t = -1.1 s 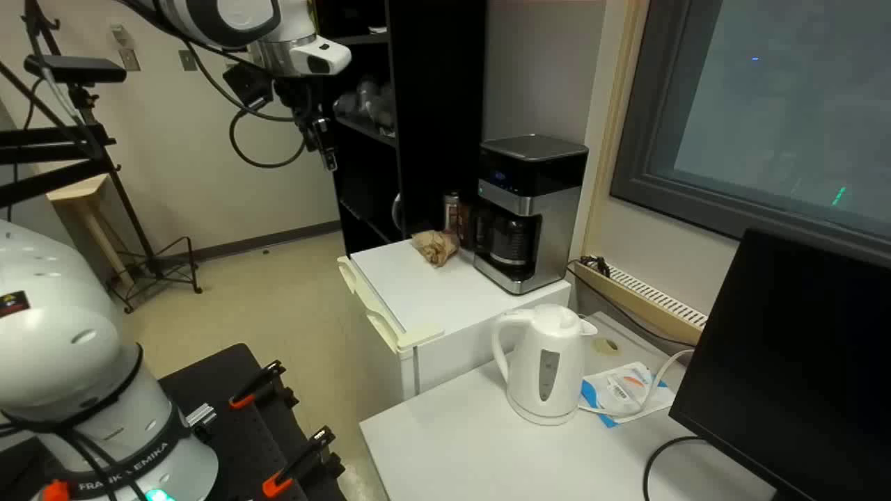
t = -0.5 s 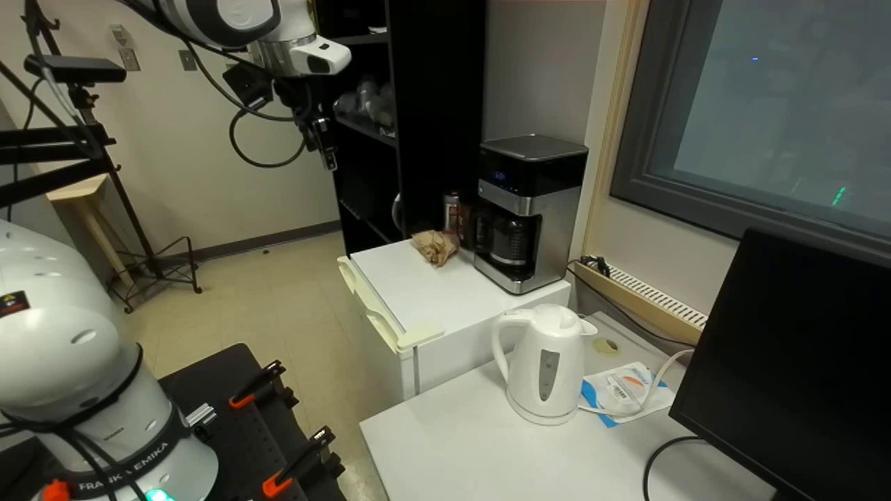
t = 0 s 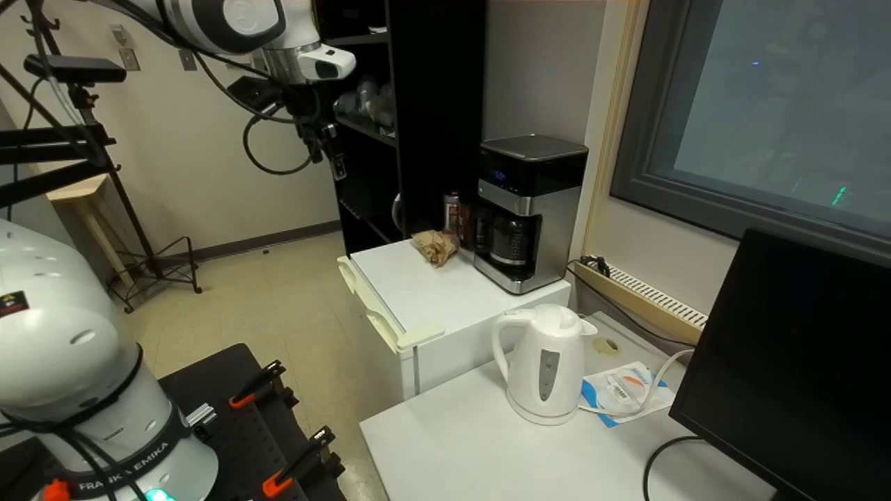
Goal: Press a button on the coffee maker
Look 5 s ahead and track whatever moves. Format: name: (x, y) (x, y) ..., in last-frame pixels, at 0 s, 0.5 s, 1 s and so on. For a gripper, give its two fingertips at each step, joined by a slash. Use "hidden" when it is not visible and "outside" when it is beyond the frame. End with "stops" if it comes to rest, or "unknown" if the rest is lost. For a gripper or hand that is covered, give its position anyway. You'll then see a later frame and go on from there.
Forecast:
gripper: (342, 178)/(321, 163) (376, 198)/(344, 198) (418, 204)/(402, 211) (451, 193)/(451, 193) (474, 187)/(474, 187) (490, 194)/(490, 194) (501, 199)/(501, 199) (509, 199)/(508, 199) (509, 195)/(509, 195) (486, 211)/(485, 211) (453, 220)/(453, 220)

